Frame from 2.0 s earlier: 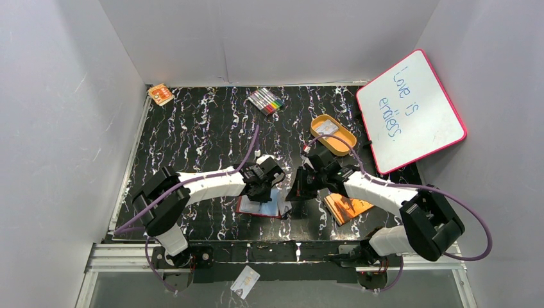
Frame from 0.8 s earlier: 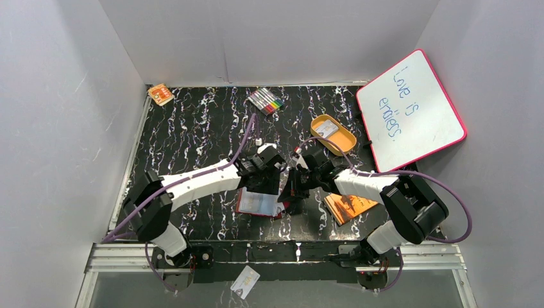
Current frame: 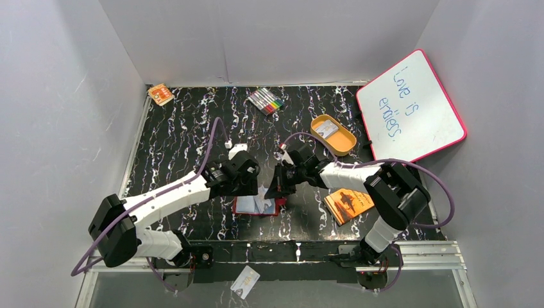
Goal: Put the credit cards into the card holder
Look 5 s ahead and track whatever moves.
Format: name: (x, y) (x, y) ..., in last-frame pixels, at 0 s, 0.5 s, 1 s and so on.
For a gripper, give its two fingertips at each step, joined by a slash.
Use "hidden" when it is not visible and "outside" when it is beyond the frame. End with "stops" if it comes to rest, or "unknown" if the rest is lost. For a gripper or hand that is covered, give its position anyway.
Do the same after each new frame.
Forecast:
robot's left gripper: (239, 190)/(254, 189) (224, 197)/(236, 195) (222, 204)/(232, 202) (223, 206)/(233, 204) (226, 206)/(235, 203) stops

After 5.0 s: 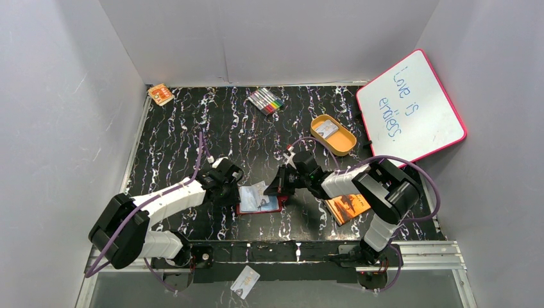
robot's left gripper: (230, 204)/(239, 202) (230, 204)/(239, 202) (233, 203)/(242, 201) (235, 203)/(243, 200) (237, 202)/(243, 200) (237, 202)/(243, 200) (238, 202)/(244, 200) (240, 203)/(243, 202) (241, 203)/(242, 203) (243, 204)/(244, 204) (247, 203)/(248, 203)
robot's right gripper: (264, 193)/(264, 193) (266, 195)/(266, 195) (265, 197)/(265, 197) (264, 200)/(264, 200) (264, 201)/(264, 201) (262, 201)/(262, 201) (257, 199)/(263, 203) (255, 201)/(262, 204) (253, 201)/(260, 204) (256, 198)/(268, 201) (263, 193)/(272, 194)

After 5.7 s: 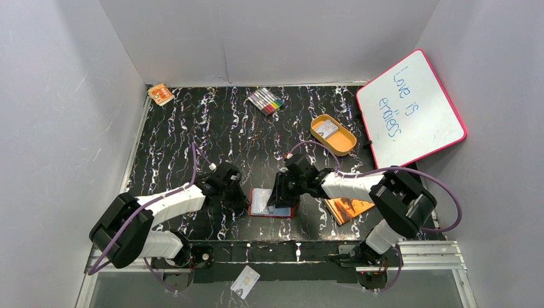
robot's right gripper: (268, 204)/(275, 206) (266, 205)/(271, 206) (265, 206)/(270, 208) (265, 188)/(275, 190) (271, 190)/(274, 191) (274, 196)/(274, 196) (274, 201)/(274, 201) (271, 202)/(271, 202) (271, 202)/(271, 202) (272, 201)/(272, 201) (276, 190)/(284, 190)

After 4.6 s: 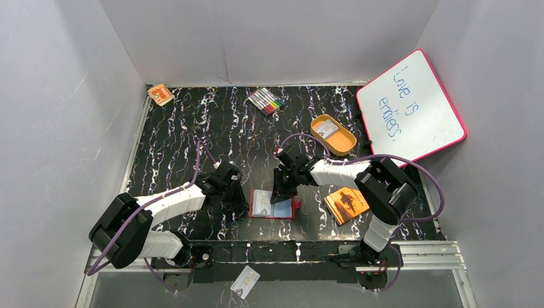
robot's left gripper: (247, 206)/(248, 206) (243, 207)/(245, 206) (239, 203)/(247, 200) (240, 202)/(249, 200) (245, 204)/(251, 202) (250, 202)/(256, 200) (240, 200)/(251, 197) (228, 193)/(245, 186) (225, 192)/(243, 184) (238, 196)/(255, 189) (242, 201)/(258, 196)
robot's right gripper: (272, 201)/(272, 201) (275, 193)/(281, 193) (296, 193)/(309, 194) (301, 199)/(301, 199) (287, 189)/(287, 189) (270, 184)/(270, 184) (262, 192)/(262, 192) (245, 195)/(259, 197) (259, 181)/(269, 179) (267, 197)/(269, 197) (266, 202)/(268, 201)

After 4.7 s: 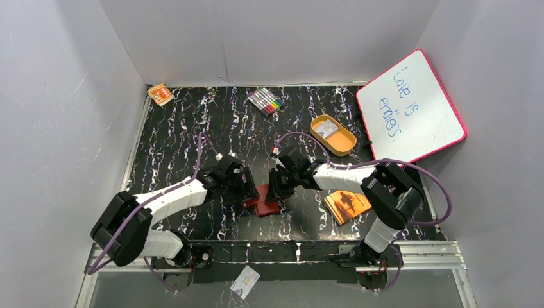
robot's left gripper: (242, 201)/(258, 195) (250, 198)/(255, 197) (250, 200)/(251, 199) (240, 200)/(246, 198) (237, 194)/(252, 189) (243, 198)/(258, 193) (250, 198)/(257, 196) stops
robot's right gripper: (266, 201)/(268, 201) (264, 201)/(267, 201) (263, 195)/(273, 195) (272, 197)/(281, 199) (263, 198)/(265, 198) (260, 205)/(262, 204) (260, 205)/(261, 204) (257, 204)/(262, 204) (267, 197)/(277, 199) (270, 205)/(279, 210) (267, 205)/(272, 209)

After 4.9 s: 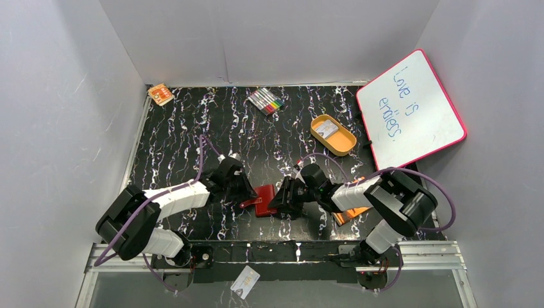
red card holder: (266, 200) (266, 200) (265, 194) (267, 150) (280, 116) (278, 111) (275, 111) (274, 111) (259, 113) (245, 120) (247, 144)
robot's left gripper: (254, 197)/(255, 196) (254, 198)/(255, 197) (251, 197)/(254, 195) (218, 149)/(240, 138) (226, 127)/(245, 116) (246, 117)/(261, 108) (258, 117)/(270, 109) (265, 118)/(273, 112) (270, 115)/(272, 113) (249, 117)/(252, 115) (228, 138)/(231, 138)
robot's right gripper: (268, 205)/(275, 210) (266, 205)/(270, 208) (266, 205)/(266, 206) (271, 156)/(272, 156) (293, 120)/(293, 119) (287, 115)/(287, 115) (284, 116)/(284, 115) (284, 115)/(284, 114) (283, 116)/(284, 116) (272, 146)/(281, 128) (282, 140)/(298, 124)

